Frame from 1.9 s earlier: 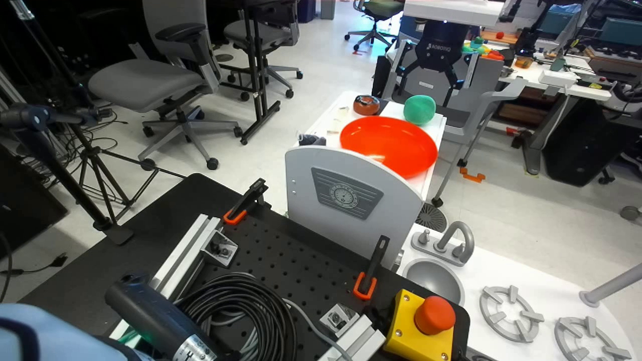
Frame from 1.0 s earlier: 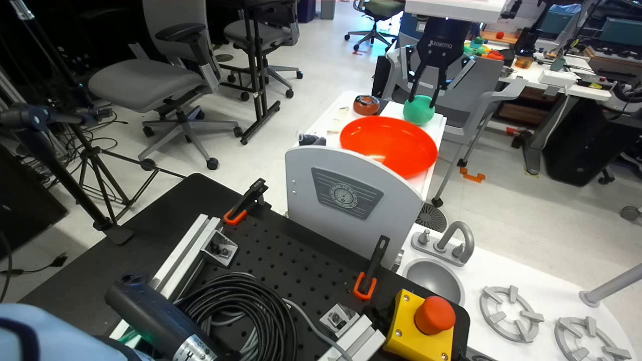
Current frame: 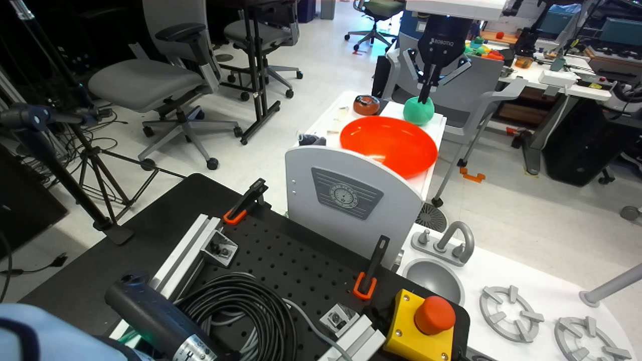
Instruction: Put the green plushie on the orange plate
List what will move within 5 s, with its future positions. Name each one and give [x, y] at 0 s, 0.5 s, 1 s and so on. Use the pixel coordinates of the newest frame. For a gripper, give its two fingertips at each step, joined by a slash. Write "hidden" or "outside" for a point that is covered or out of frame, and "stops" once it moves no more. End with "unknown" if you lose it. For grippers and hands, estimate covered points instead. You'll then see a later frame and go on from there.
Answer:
green round plushie: [419, 110] [420, 110] [423, 106] [424, 102] [425, 98] [421, 100] [417, 101] [416, 101] [412, 102] [407, 102] [405, 107]
gripper: [423, 103]/[422, 103] [424, 103]/[423, 103] [425, 98]/[424, 98] [427, 90]/[426, 90] [427, 91]/[426, 91] [420, 94]/[419, 94] [418, 94]/[417, 94] [417, 93]/[416, 93] [414, 94]/[413, 94] [407, 94]/[406, 94] [406, 99]/[405, 99]

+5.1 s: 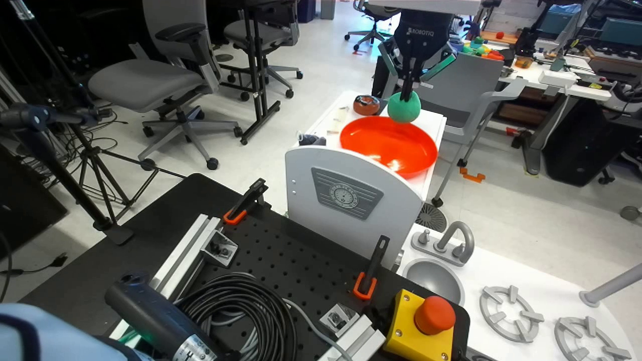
green round plushie: [404, 107] [399, 115] [397, 118] [401, 124] stops
gripper: [406, 100]/[405, 100] [402, 108]/[400, 107] [400, 110]/[399, 110] [412, 113]/[391, 109] [422, 111]/[382, 104] [427, 109]/[380, 100] [428, 109]/[381, 100] [429, 108]/[381, 100] [428, 97]/[380, 92] stops

